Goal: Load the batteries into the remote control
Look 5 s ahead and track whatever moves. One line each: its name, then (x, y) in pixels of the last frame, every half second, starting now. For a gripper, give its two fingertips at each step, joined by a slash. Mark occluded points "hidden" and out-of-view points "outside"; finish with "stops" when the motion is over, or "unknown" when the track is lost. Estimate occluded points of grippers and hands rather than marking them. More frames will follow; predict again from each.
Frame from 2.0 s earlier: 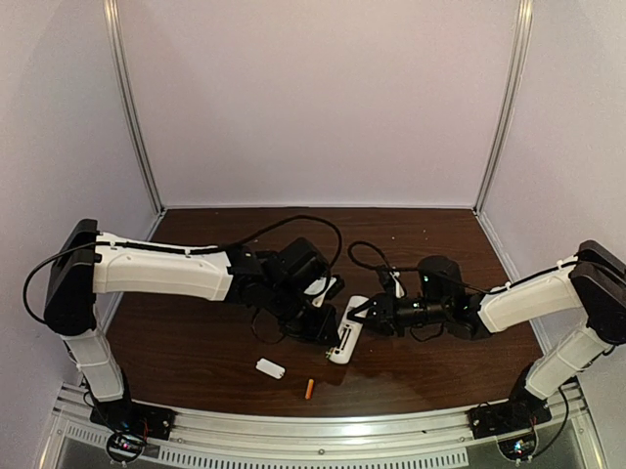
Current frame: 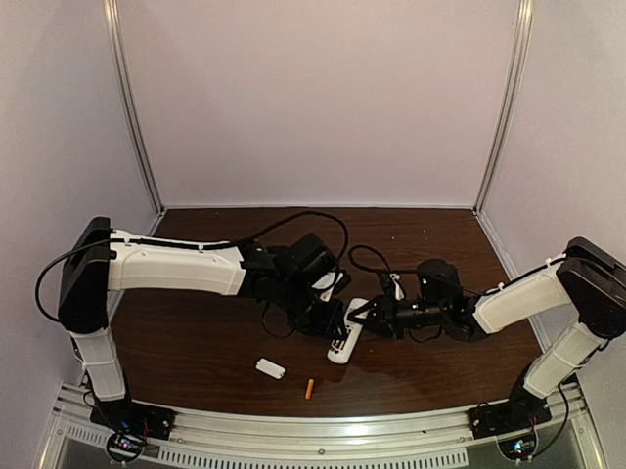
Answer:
gold battery: (338, 343) (337, 340) (335, 339) (333, 340) (332, 342) (332, 343) (332, 342) (324, 342) (298, 343) (276, 343) hidden
robot's left gripper: (338, 336)/(346, 338) (336, 331)/(351, 334) (332, 326)/(345, 328) (323, 321)/(339, 325) (310, 293)/(329, 298) (314, 316)/(331, 333) (319, 324)/(338, 341) (321, 325)/(338, 340) (319, 323)/(334, 334) (267, 311)/(287, 316) (251, 342)/(262, 344)
robot's right gripper: (349, 317)/(352, 322) (349, 314)/(352, 318) (349, 313)/(351, 318) (348, 312)/(350, 317) (347, 314)/(349, 319) (346, 314)/(349, 319) (346, 314)/(349, 319) (346, 312)/(348, 317) (346, 311)/(348, 316) (358, 309)/(361, 314) (359, 311)/(362, 316)

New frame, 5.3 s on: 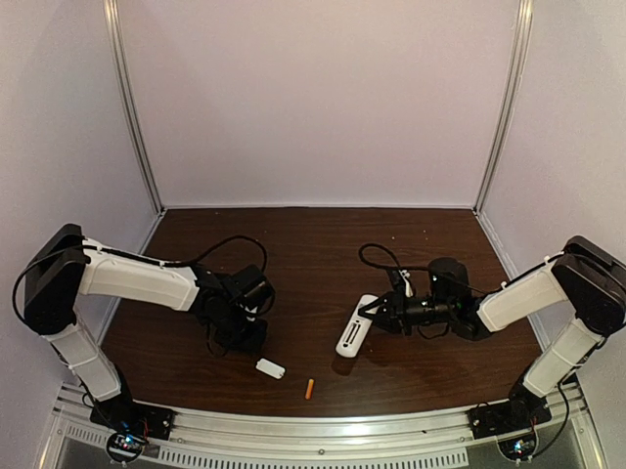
white remote control: (358, 325) (355, 328) (351, 330) (346, 330) (346, 332) (345, 333) (349, 333) (356, 332) (372, 331) stops
gold battery: hidden (323, 321) (328, 328) (338, 338) (335, 340) (331, 342) stops
robot's left gripper: (254, 348)/(257, 348) (298, 320)/(300, 321) (330, 342)/(332, 343) (332, 346)/(334, 346) (329, 345)/(333, 346) (326, 345)/(333, 346) (326, 343)/(332, 344) (312, 334)/(326, 337) (314, 336)/(326, 340) (309, 360)/(321, 366) (300, 383)/(312, 389)
robot's right gripper: (360, 312)/(362, 316) (357, 314)/(360, 318) (352, 317)/(354, 322) (349, 317)/(351, 321) (347, 318)/(350, 323) (348, 320)/(350, 325) (347, 319)/(349, 324) (365, 319)/(367, 324) (375, 318)/(378, 323) stops

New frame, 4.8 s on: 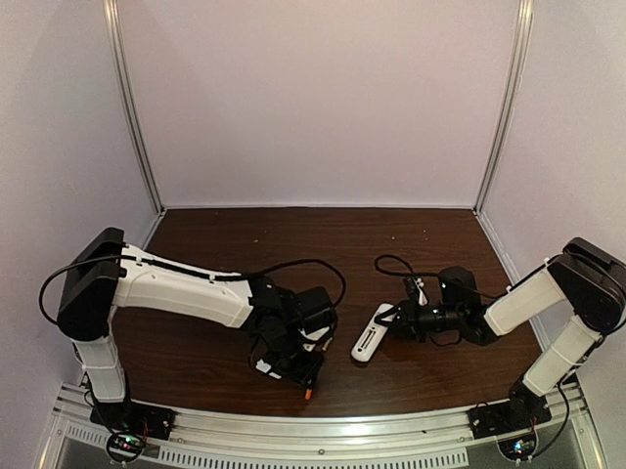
white remote control: (373, 332) (373, 332) (366, 337) (360, 342) (356, 345) (354, 347) (353, 348) (352, 347) (352, 347) (352, 343) (350, 338)
orange battery: (309, 389) (309, 389) (323, 374) (337, 359) (342, 357) (342, 356) (341, 357) (340, 356) (341, 355) stops
robot's left gripper: (301, 380)/(313, 386) (300, 389)/(312, 394) (313, 385)/(315, 386) (335, 360)/(337, 361) (339, 357)/(341, 358) (342, 356)/(345, 357) (338, 358)/(344, 360) (334, 358)/(344, 362) (329, 343)/(348, 352) (309, 319)/(324, 335) (318, 334)/(329, 363)
robot's right gripper: (376, 319)/(379, 324) (376, 319)/(379, 323) (372, 325)/(374, 329) (362, 329)/(364, 334) (359, 333)/(361, 338) (356, 334)/(358, 339) (356, 334)/(358, 339) (356, 334)/(358, 339) (356, 334)/(358, 339) (356, 331)/(358, 335) (352, 325)/(353, 328)

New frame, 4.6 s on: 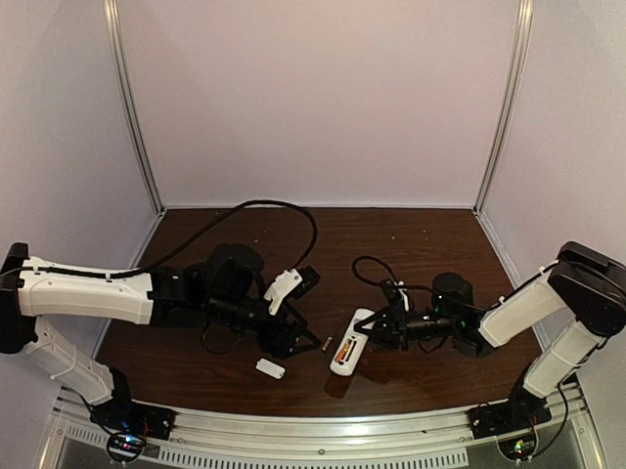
white remote control: (352, 342) (350, 339) (346, 342) (345, 344) (344, 345) stops
robot's left gripper: (307, 325)/(320, 344) (323, 335)/(332, 363) (327, 343)/(335, 368) (328, 349)/(335, 370) (330, 349)/(338, 368) (332, 346)/(341, 367) (331, 345)/(340, 363) (331, 346)/(340, 364) (331, 344)/(341, 362) (320, 328)/(326, 358) (325, 341)/(324, 368)
robot's right gripper: (355, 328)/(356, 333) (350, 324)/(351, 328) (346, 329)/(347, 332) (344, 330)/(345, 334) stops

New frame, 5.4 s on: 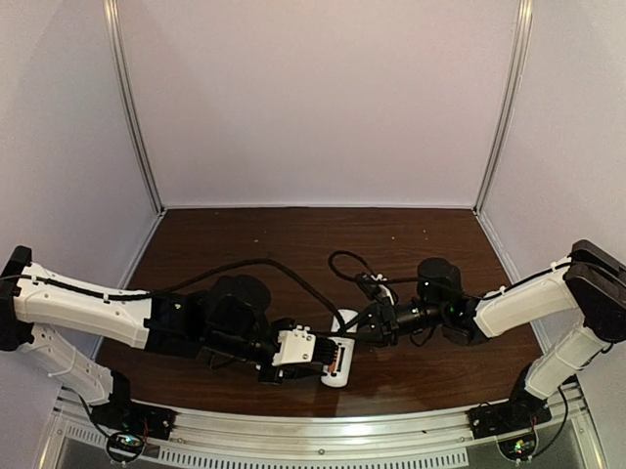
white remote control: (339, 348) (338, 351) (337, 352) (337, 350) (337, 348) (344, 342) (360, 331) (375, 320) (393, 318) (400, 323) (400, 320)
orange battery: (334, 362) (332, 364) (332, 365) (331, 363) (331, 360) (338, 353) (353, 342) (369, 330) (386, 327) (393, 333) (393, 330)
robot's left gripper: (328, 357)/(325, 374) (332, 361)/(329, 375) (334, 366)/(331, 379) (337, 368)/(336, 376) (338, 366)/(337, 371) (337, 360)/(336, 365) (333, 348)/(329, 372) (318, 309)/(326, 347) (322, 323)/(332, 336) (325, 335)/(332, 341) (323, 340)/(328, 344)
robot's right gripper: (339, 334)/(340, 337) (338, 338)/(339, 341) (337, 338)/(339, 341) (337, 339)/(339, 342) (336, 335)/(337, 338) (335, 333)/(336, 337) (333, 338)/(334, 341) (354, 319)/(356, 322) (396, 307)/(398, 310) (401, 310)/(404, 313) (402, 311)/(405, 313)

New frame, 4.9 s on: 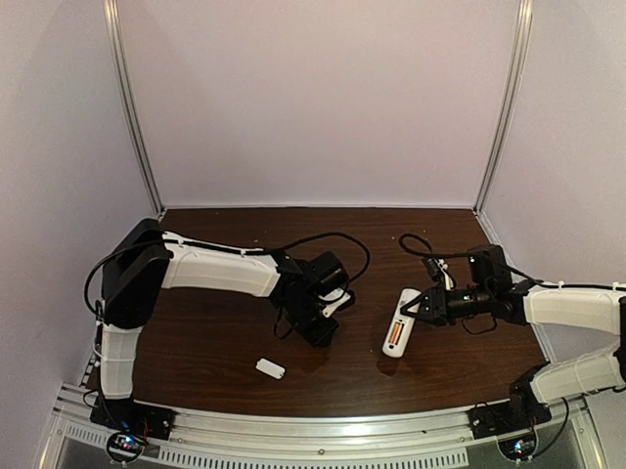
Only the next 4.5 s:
white remote control: (402, 322) (394, 314) (386, 306) (381, 302) (379, 300) (379, 299) (380, 304) (398, 308) (418, 309) (422, 310)
gold battery: hidden hidden (375, 314) (373, 313) (371, 312) (374, 312) (376, 359) (382, 399) (386, 401) hidden
orange battery: (395, 332) (386, 325) (377, 317) (371, 312) (369, 311) (369, 310) (370, 313) (390, 316) (409, 316) (414, 317)
robot's left gripper: (322, 340)/(328, 345) (321, 338)/(323, 340) (371, 290)/(373, 292) (381, 301)/(383, 303) (380, 298)/(382, 300) (379, 297)/(385, 303) (372, 294)/(382, 304) (349, 316)/(356, 341) (391, 381)/(385, 401) (392, 400)/(385, 412)
robot's right gripper: (402, 310)/(405, 313) (402, 308)/(405, 310) (388, 294)/(389, 297) (381, 288)/(382, 291) (381, 287)/(382, 290) (382, 286)/(382, 289) (381, 287)/(382, 290) (403, 295)/(406, 298) (420, 297)/(423, 300) (423, 299)/(426, 303)

